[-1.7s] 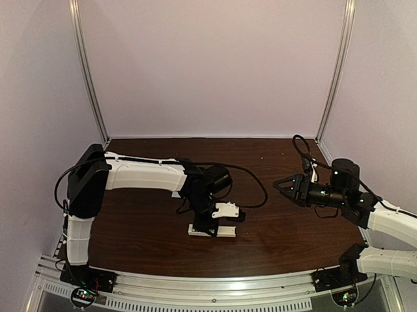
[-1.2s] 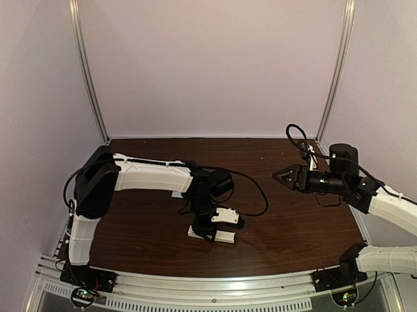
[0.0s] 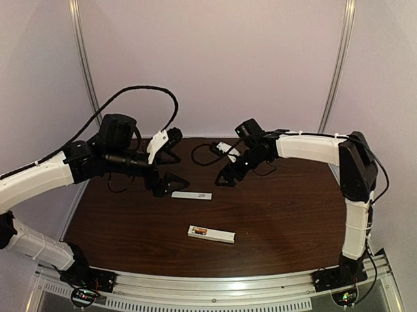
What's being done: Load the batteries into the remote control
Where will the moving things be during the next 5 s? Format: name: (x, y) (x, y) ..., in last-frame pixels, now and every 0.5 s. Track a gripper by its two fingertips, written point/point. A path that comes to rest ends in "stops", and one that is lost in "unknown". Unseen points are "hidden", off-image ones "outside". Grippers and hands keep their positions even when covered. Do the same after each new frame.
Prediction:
white battery cover: (192, 195) (194, 198) (197, 202) (200, 205) (202, 208) (205, 212) (207, 226) (208, 230) stops
robot's left gripper: (180, 161)/(189, 185) (170, 156)/(181, 179) (166, 154)/(179, 176) (162, 150)/(176, 172) (158, 150)/(173, 170) (159, 149)/(175, 167) (151, 158)/(168, 169) (156, 176)/(173, 185) (162, 204)/(175, 208) (178, 225)/(190, 228) (189, 226)/(197, 228)
robot's right gripper: (217, 184)/(226, 172) (204, 203)/(211, 190) (204, 202)/(207, 193) (209, 205)/(211, 197) (214, 206)/(216, 202) (221, 205)/(223, 200) (226, 231)/(228, 225) (227, 236)/(228, 230) stops

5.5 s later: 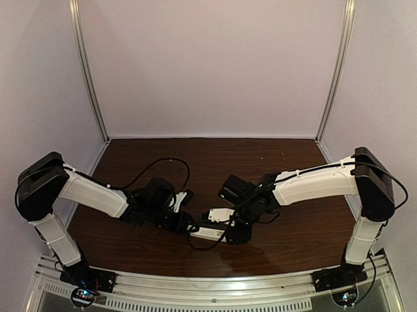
robot's right gripper: (229, 243)/(231, 231) (226, 242)/(229, 229) (223, 242)/(225, 230) (224, 241)/(226, 233) (224, 240)/(226, 233) (224, 240)/(225, 233) (224, 240)/(226, 233) (224, 241)/(226, 233) (224, 242)/(226, 231) (219, 236)/(225, 216) (233, 207)/(249, 184)

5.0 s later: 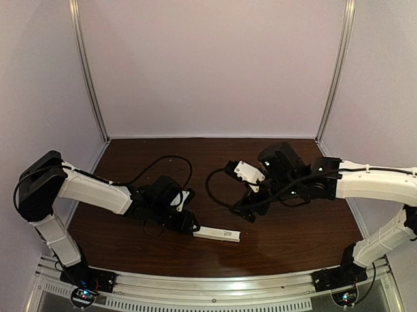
white remote control: (216, 235) (216, 235) (216, 235) (216, 235) (216, 235) (217, 234) (218, 234) (223, 234) (231, 233) stops
white battery cover: (217, 233) (217, 233) (217, 233) (217, 233) (217, 233) (218, 232) (219, 232) (224, 233) (231, 234) stops
robot's left gripper: (189, 226)/(199, 228) (188, 227)/(198, 229) (189, 227)/(199, 229) (189, 227)/(199, 229) (190, 227)/(199, 229) (192, 229)/(198, 230) (196, 231)/(199, 232) (200, 230)/(203, 231) (206, 235)/(209, 236) stops
robot's right gripper: (231, 210)/(246, 186) (245, 207)/(262, 201) (238, 225)/(252, 223) (236, 233)/(247, 231) (235, 233)/(243, 230) (236, 233)/(242, 231) (236, 234)/(242, 233) (237, 234)/(241, 232) (240, 230)/(250, 227) (245, 227)/(257, 222) (240, 231)/(252, 216)

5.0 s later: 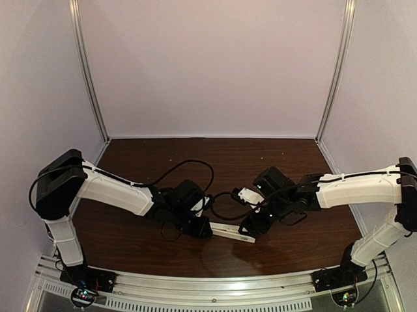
white remote control: (231, 231) (231, 231) (231, 231) (228, 236) (221, 245) (217, 246) (217, 246) (217, 246) (217, 246) (216, 244) (217, 240)
white battery cover: (233, 236) (232, 235) (231, 233) (228, 236) (221, 244) (217, 245) (217, 244) (217, 244) (217, 244) (217, 242) (218, 239)
robot's left gripper: (207, 233)/(211, 234) (207, 233)/(211, 234) (207, 233)/(211, 234) (189, 220)/(199, 223) (160, 190)/(171, 199) (176, 224)/(179, 241) (199, 232)/(195, 252) (210, 236)/(204, 254) (210, 240)/(207, 250) (209, 238)/(206, 247) (210, 234)/(208, 242)
robot's right gripper: (240, 231)/(252, 217) (236, 239)/(245, 222) (237, 237)/(240, 229) (234, 241)/(236, 236) (223, 252)/(225, 249) (223, 250)/(225, 250) (223, 249)/(224, 249) (223, 248)/(224, 249) (223, 248)/(224, 249) (226, 222)/(231, 225) (249, 204)/(254, 206)

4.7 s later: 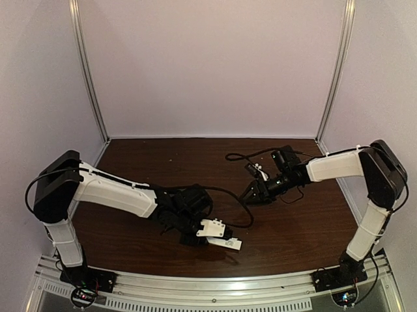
white remote control: (216, 242) (218, 238) (220, 237) (219, 237) (218, 237) (216, 237) (214, 237) (215, 236) (218, 235) (221, 235) (222, 235)
white battery cover: (217, 240) (219, 237) (220, 235) (220, 234) (219, 234) (216, 233) (214, 234) (215, 233) (218, 232) (220, 232) (222, 233)
robot's right gripper: (239, 201)/(245, 203) (255, 216)/(259, 218) (243, 230)/(245, 232) (240, 231)/(243, 233) (239, 235)/(240, 235) (235, 232)/(236, 232) (233, 234)/(234, 235) (233, 231)/(236, 232) (234, 228)/(240, 229) (236, 228)/(242, 228) (236, 227)/(244, 226)

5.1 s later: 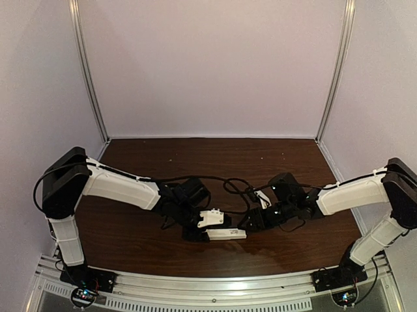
robot's left gripper: (209, 230)/(208, 242) (209, 229)/(208, 242) (211, 208)/(212, 235) (174, 178)/(193, 196) (154, 191)/(174, 198) (159, 206)/(174, 206) (159, 204)/(173, 204) (160, 208)/(174, 207) (169, 210)/(180, 211) (187, 216)/(196, 219) (195, 221)/(201, 223)
robot's right gripper: (238, 227)/(247, 226) (242, 227)/(250, 226) (244, 226)/(252, 225) (242, 203)/(256, 193) (222, 227)/(229, 208) (225, 239)/(228, 221) (223, 240)/(224, 229) (218, 235)/(220, 225) (216, 213)/(225, 196) (248, 223)/(260, 219) (244, 227)/(253, 228)

